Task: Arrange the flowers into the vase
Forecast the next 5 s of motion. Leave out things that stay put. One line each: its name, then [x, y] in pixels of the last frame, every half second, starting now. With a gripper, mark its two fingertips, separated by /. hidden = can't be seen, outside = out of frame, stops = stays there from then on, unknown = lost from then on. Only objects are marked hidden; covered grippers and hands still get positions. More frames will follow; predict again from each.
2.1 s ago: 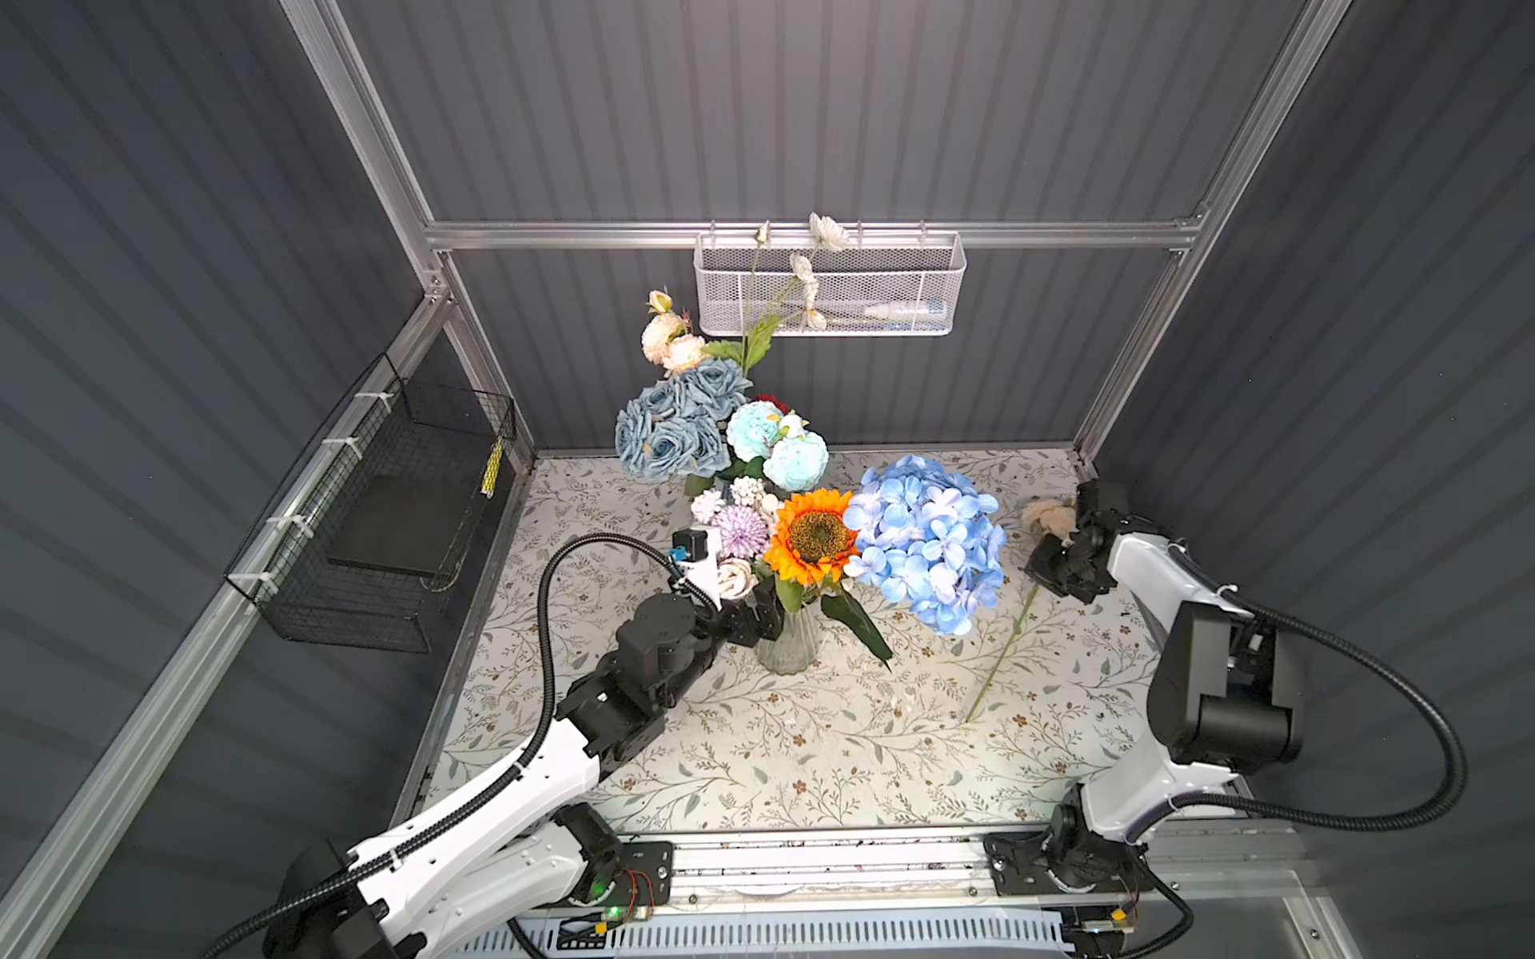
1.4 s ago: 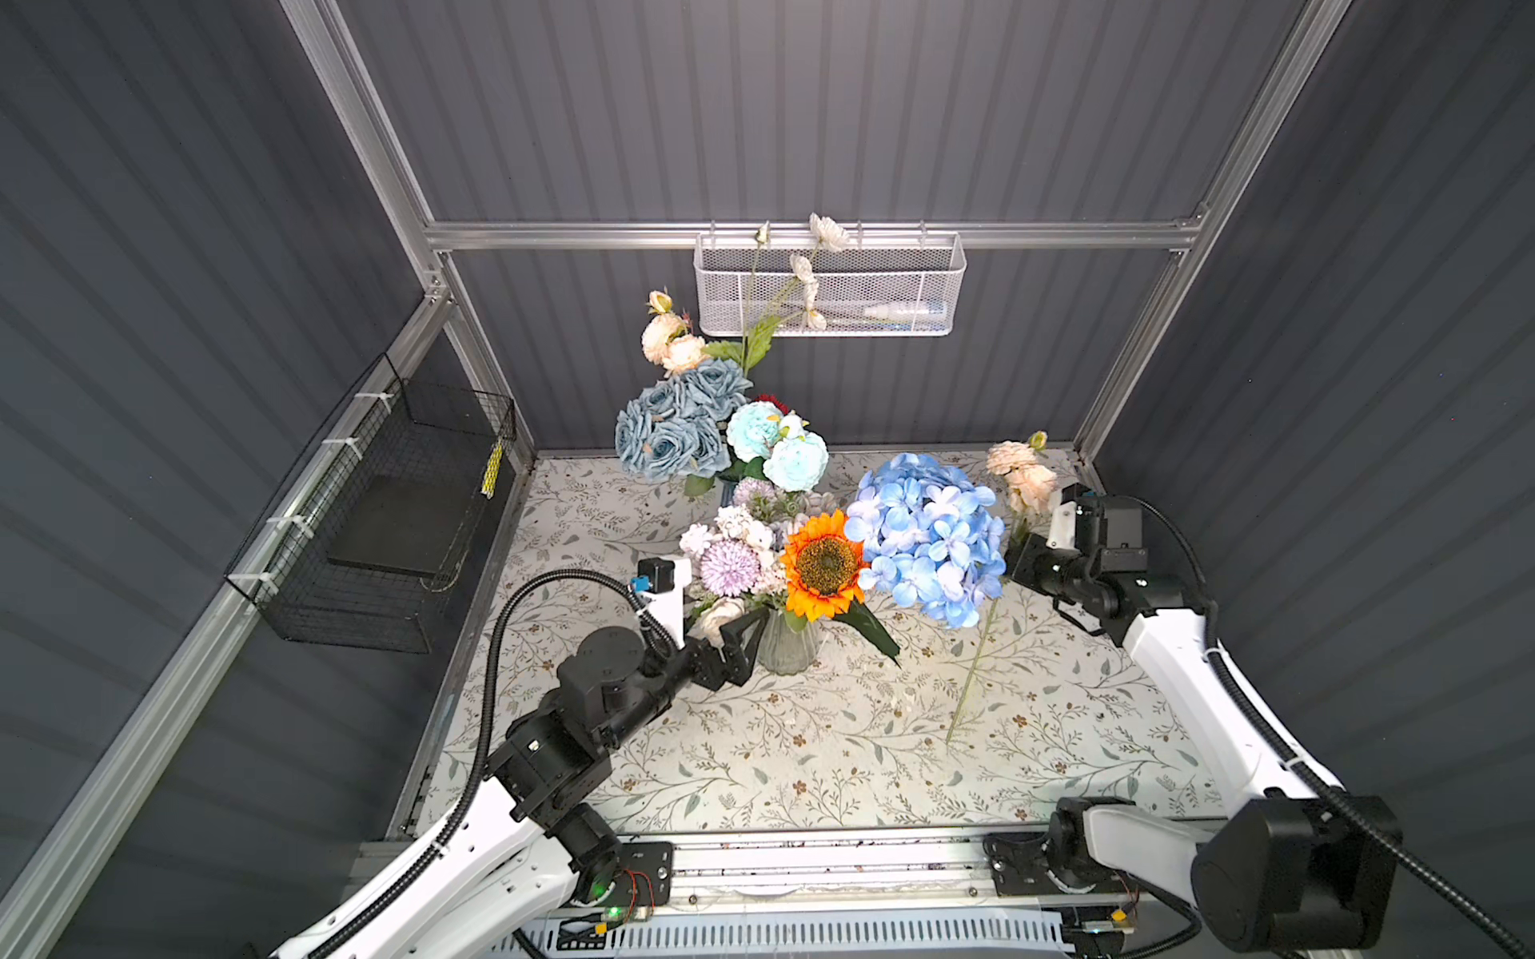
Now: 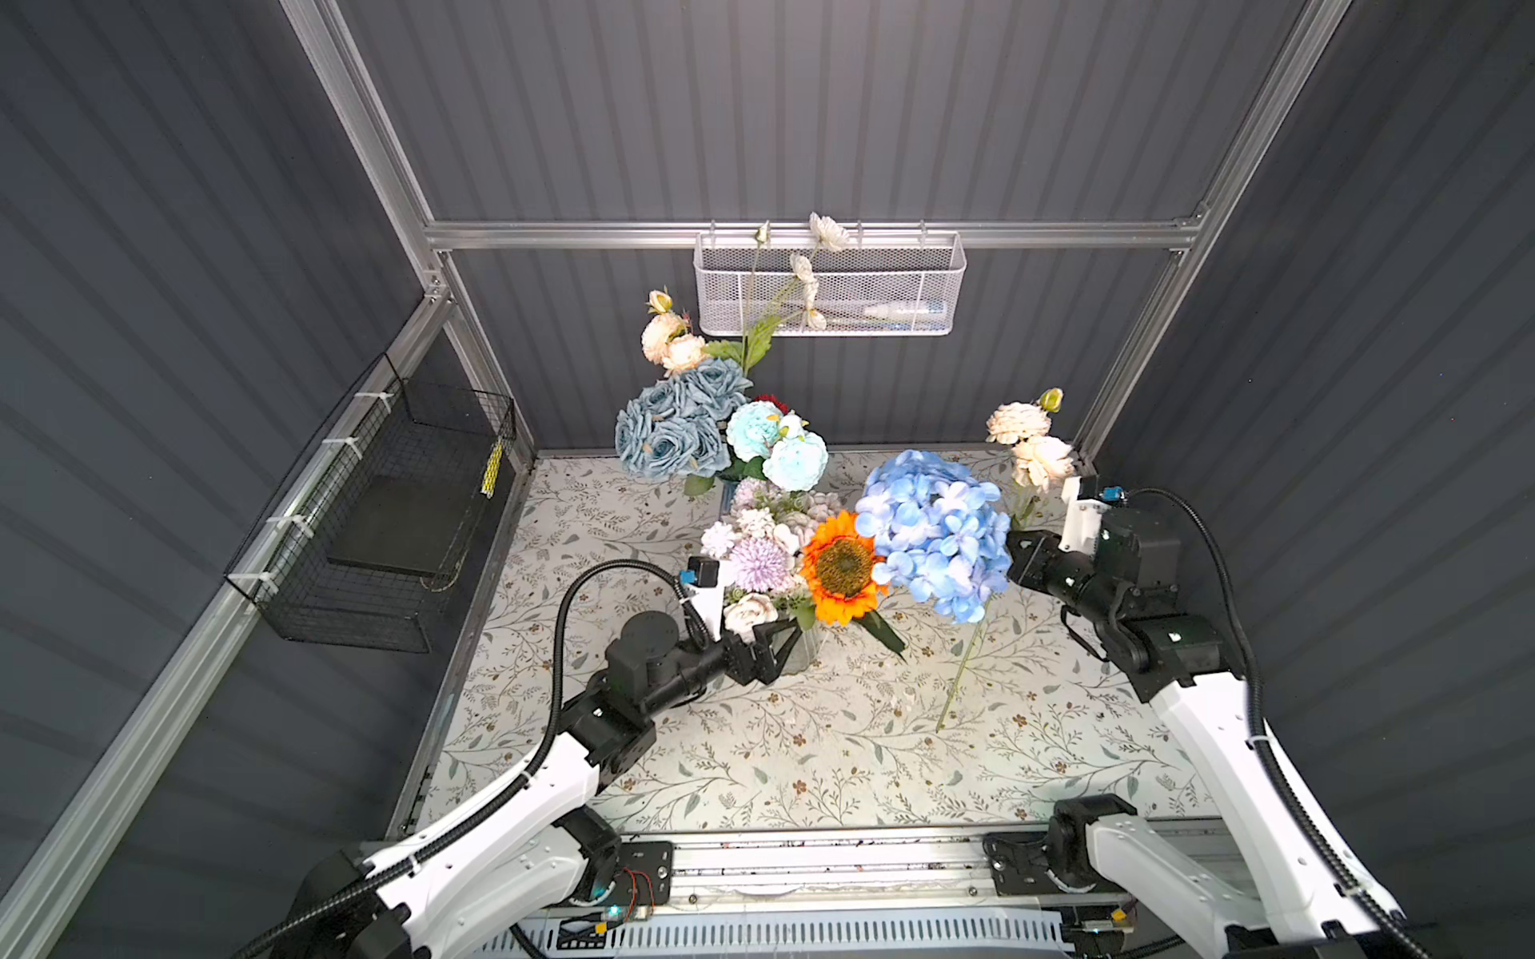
cream carnation stem: [1012, 501] [1103, 396] [1079, 363] [977, 379] [779, 481] [719, 585] [794, 582] [762, 579] [744, 576] [745, 578] [757, 579]
orange sunflower: [842, 568] [837, 571] [825, 566] [815, 561] [816, 556] [817, 543] [814, 530] stops
lilac and white flower bunch: [758, 566] [753, 566] [753, 558] [753, 549] [753, 546] [750, 538] [745, 523] stops
robot's left gripper: [761, 603]/[805, 623] [743, 604]/[793, 626] [736, 575]/[792, 598] [743, 565]/[798, 587] [744, 561]/[799, 584] [737, 554]/[795, 576] [734, 539]/[794, 561] [729, 538]/[789, 560] stops
robot's right gripper: [1010, 536]/[1012, 537] [1073, 461]/[1075, 460] [1081, 447]/[1082, 446] [934, 480]/[934, 478] [790, 558]/[791, 555] [740, 591]/[741, 587] [819, 560]/[821, 557] [776, 573]/[778, 569] [772, 567]/[773, 564] [763, 563]/[764, 559] [780, 585]/[781, 581]

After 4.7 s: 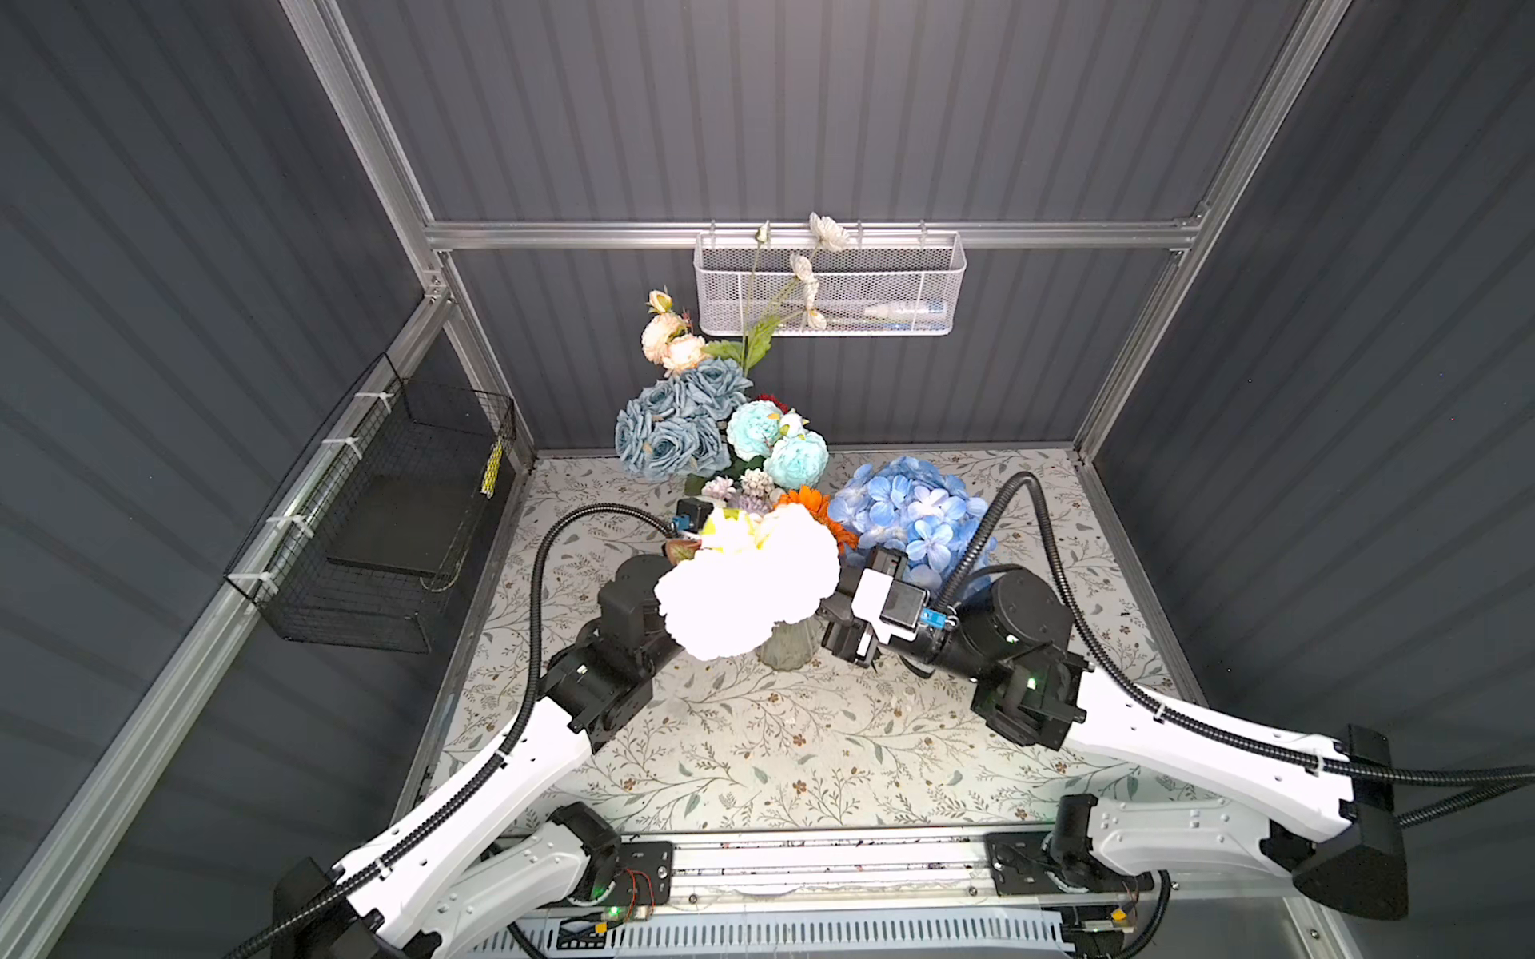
cream carnation stem: [748, 580] [763, 578] [760, 542] [755, 553] [772, 601] [772, 614] [766, 614] [761, 614] [755, 614] [756, 614] [769, 608]
blue hydrangea: [909, 539] [914, 530] [926, 518] [922, 516] [927, 514] [926, 513] [924, 516] [917, 524] [915, 538] [907, 533] [892, 509]
lilac and white flower bunch: [739, 520] [739, 520] [739, 520] [737, 520] [738, 526] [739, 526] [739, 525] [737, 527] [727, 535] [719, 541] [714, 542]
robot's left gripper: [723, 536]/[784, 556] [720, 533]/[781, 555] [718, 533]/[780, 554] [718, 540]/[779, 561] [718, 542]/[778, 562] [717, 539]/[777, 556] [710, 539]/[772, 551] [710, 545]/[772, 558] [695, 570]/[758, 585] [690, 585]/[752, 600] [678, 576]/[743, 587]
robot's right gripper: [771, 568]/[773, 565] [784, 578]/[785, 574] [787, 565]/[788, 563] [787, 578]/[789, 576] [786, 593]/[800, 576] [815, 618]/[839, 583] [831, 691]/[861, 647] [844, 704]/[883, 659] [815, 674]/[856, 631] [774, 620]/[817, 575] [754, 600]/[792, 563]

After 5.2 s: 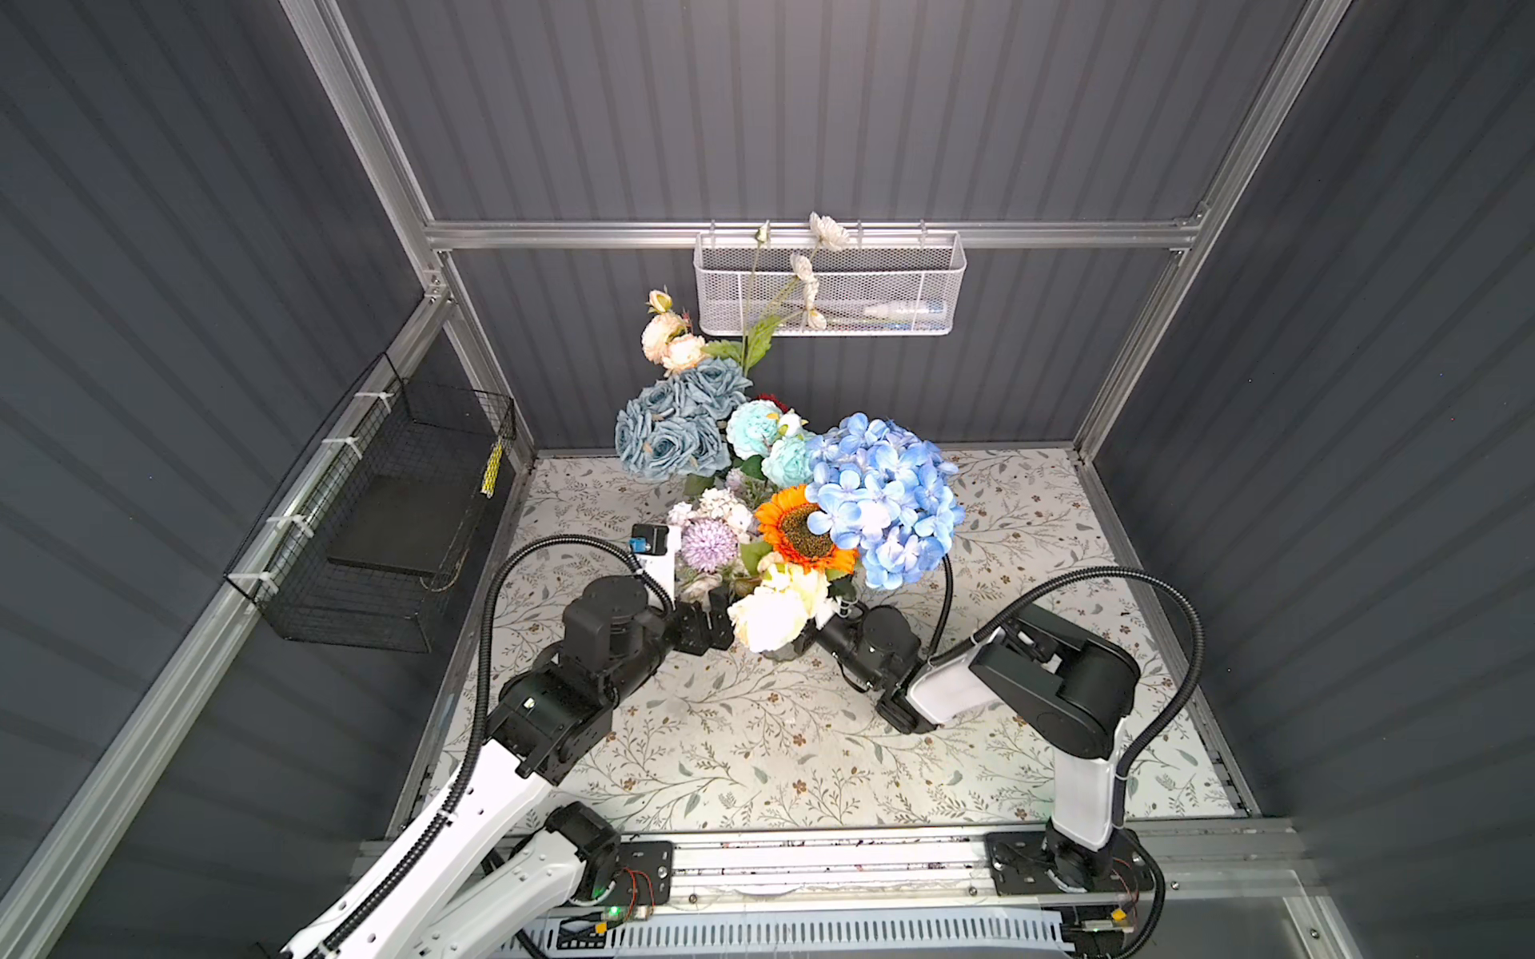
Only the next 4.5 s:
cream carnation stem: [777, 604] [782, 602] [847, 568] [890, 518] [869, 469] [856, 463] stops
clear ribbed glass vase: [784, 626] [791, 626] [848, 604] [890, 578] [878, 540] [868, 527] stops
blue hydrangea: [885, 499] [896, 503] [972, 491] [1025, 465] [991, 416] [978, 407] [1000, 424] stops
orange sunflower: [806, 535] [815, 535] [887, 507] [937, 466] [910, 416] [896, 411] [904, 424] stops
lilac and white flower bunch: [712, 542] [721, 537] [796, 509] [856, 464] [841, 425] [826, 418] stops
robot's left gripper: [676, 574]/[740, 585] [669, 569]/[734, 577] [664, 564]/[728, 570] [672, 561]/[735, 566] [658, 558]/[720, 559] [651, 557]/[711, 554] [620, 575]/[679, 560] [594, 589]/[654, 580] stops
robot's right gripper: [755, 597]/[787, 567] [766, 592]/[796, 566] [842, 565]/[877, 549] [891, 536]/[928, 528] [860, 495]/[894, 485] [854, 504]/[899, 491] [897, 549]/[952, 536] [1004, 546]/[1068, 556] [996, 581]/[1055, 589] [1002, 566]/[1061, 574]

